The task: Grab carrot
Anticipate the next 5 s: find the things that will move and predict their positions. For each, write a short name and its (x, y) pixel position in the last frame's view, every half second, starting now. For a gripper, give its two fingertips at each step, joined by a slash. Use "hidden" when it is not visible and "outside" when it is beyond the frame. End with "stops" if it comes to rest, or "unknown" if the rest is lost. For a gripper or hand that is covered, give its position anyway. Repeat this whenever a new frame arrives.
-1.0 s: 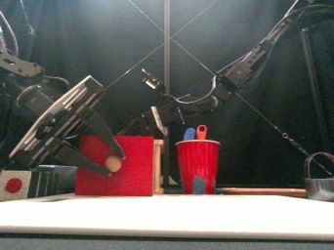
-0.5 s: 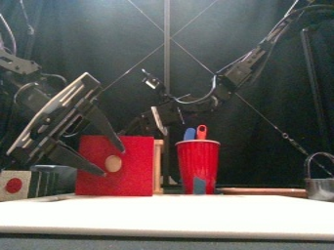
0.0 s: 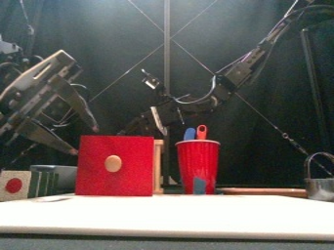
left gripper: (97, 131)/(77, 153) (92, 60)/(85, 80) (97, 39)/(99, 53) (99, 42)/(101, 54) (103, 47)/(104, 57) (107, 51)/(108, 59) (105, 61)/(105, 69) (102, 71)/(101, 79) (100, 77)/(98, 84) (96, 86)/(94, 93) (96, 87)/(93, 94)
right gripper: (114, 139)/(115, 137) (114, 129)/(115, 126) (127, 96)/(128, 93) (146, 74)/(146, 72) (143, 90)/(142, 87) (140, 105)/(138, 103) (134, 112)/(130, 106) (128, 118)/(121, 108) (124, 132)/(116, 123) (123, 148)/(114, 137) (124, 159)/(116, 148)

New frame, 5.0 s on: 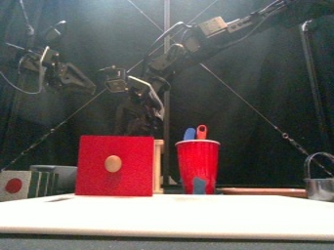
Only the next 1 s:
right gripper: (124, 159)/(116, 149) (125, 163)/(117, 153) (125, 167)/(118, 157)

